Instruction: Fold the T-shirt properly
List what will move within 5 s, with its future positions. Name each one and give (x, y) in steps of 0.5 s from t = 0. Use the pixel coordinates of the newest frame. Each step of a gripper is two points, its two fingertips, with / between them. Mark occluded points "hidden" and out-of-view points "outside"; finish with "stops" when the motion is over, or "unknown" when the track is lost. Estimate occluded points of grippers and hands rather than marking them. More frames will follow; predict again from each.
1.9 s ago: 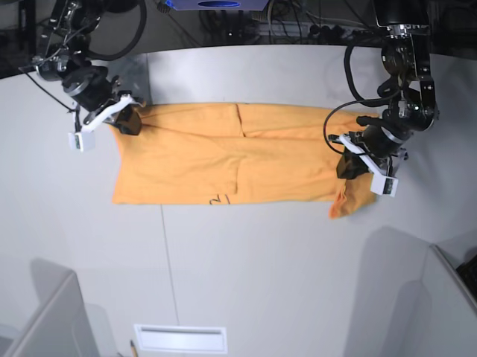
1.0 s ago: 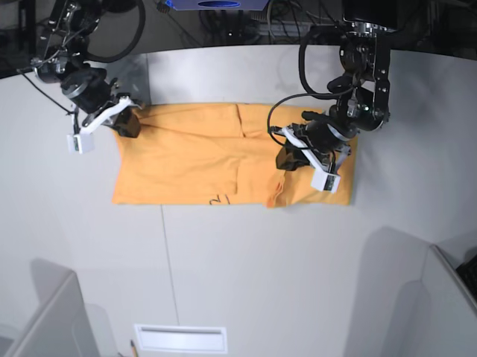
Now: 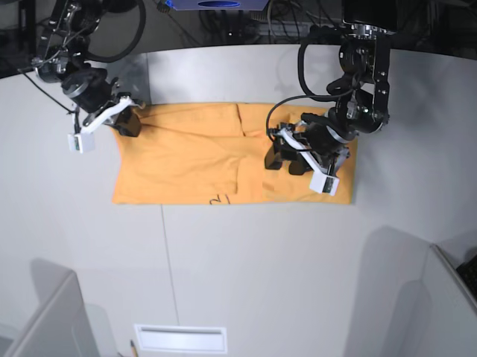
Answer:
orange T-shirt: (236, 154) (236, 154) (236, 154) (236, 154) (238, 154) (234, 156) (239, 165) (267, 163) (275, 161) stops
robot's left gripper: (286, 171)/(266, 166) (308, 170)/(291, 168) (416, 137)/(416, 137) (447, 123)/(447, 123) (419, 142)/(419, 142) (363, 149)/(363, 149) (327, 157)/(327, 157) (328, 156)/(328, 156) (321, 152)/(321, 151) (345, 153)/(344, 152) (432, 132)/(432, 132)
robot's right gripper: (132, 140)/(132, 139) (128, 153)/(127, 153) (115, 169)/(102, 157) (138, 165)/(124, 154) (157, 159)/(148, 154) (139, 173)/(137, 172) (178, 199)/(176, 198) (248, 194)/(245, 193) (284, 185)/(281, 186) (284, 175)/(281, 175) (303, 177)/(281, 177)

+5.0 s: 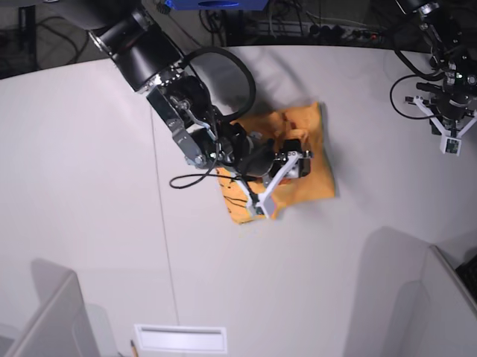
robot's left gripper: (432, 132)/(432, 132) (432, 133)/(432, 133) (453, 128)/(453, 128) (453, 128)/(453, 128) (463, 123)/(463, 123) (464, 121)/(464, 121) (459, 130)/(459, 130) (425, 139)/(424, 139) (370, 141)/(339, 143) (345, 158)/(322, 168) (314, 158)/(305, 161)
robot's right gripper: (303, 177)/(281, 177) (370, 140)/(349, 151) (317, 185)/(316, 185) (262, 166)/(261, 166) (336, 185)/(336, 185) (301, 169)/(301, 169) (316, 118)/(315, 118) (296, 134)/(296, 134) (243, 147)/(243, 147) (241, 142)/(241, 142) (186, 152)/(186, 152)

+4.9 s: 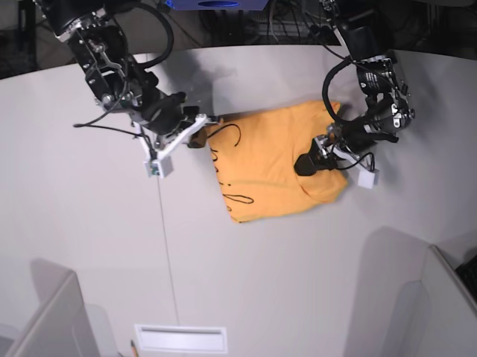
orange T-shirt: (277, 161) (271, 146) (266, 132) (261, 124) (246, 120) (229, 118) (228, 120) (232, 129) stops
robot's left gripper: (316, 162)/(299, 169) (302, 155)/(298, 154) (293, 157)/(289, 154) (278, 159)/(278, 154) (246, 147)/(247, 141) (226, 148)/(228, 142) (224, 151)/(226, 146) (215, 196)/(226, 150) (262, 234)/(261, 231) (292, 105)/(292, 105) (308, 8)/(308, 8)
robot's right gripper: (202, 150)/(202, 150) (141, 157)/(140, 157) (106, 125)/(105, 125) (105, 83)/(105, 83) (108, 79)/(108, 79) (107, 80)/(107, 79) (107, 80)/(107, 80) (108, 81)/(108, 80) (102, 95)/(102, 95) (87, 77)/(86, 77) (126, 15)/(126, 15)

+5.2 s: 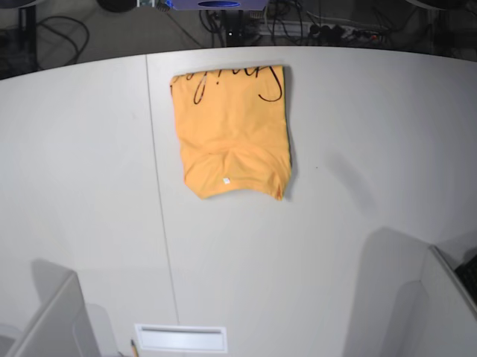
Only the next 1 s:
robot's left gripper: outside outside (298, 21)/(298, 21)
robot's right gripper: outside outside (145, 5)/(145, 5)

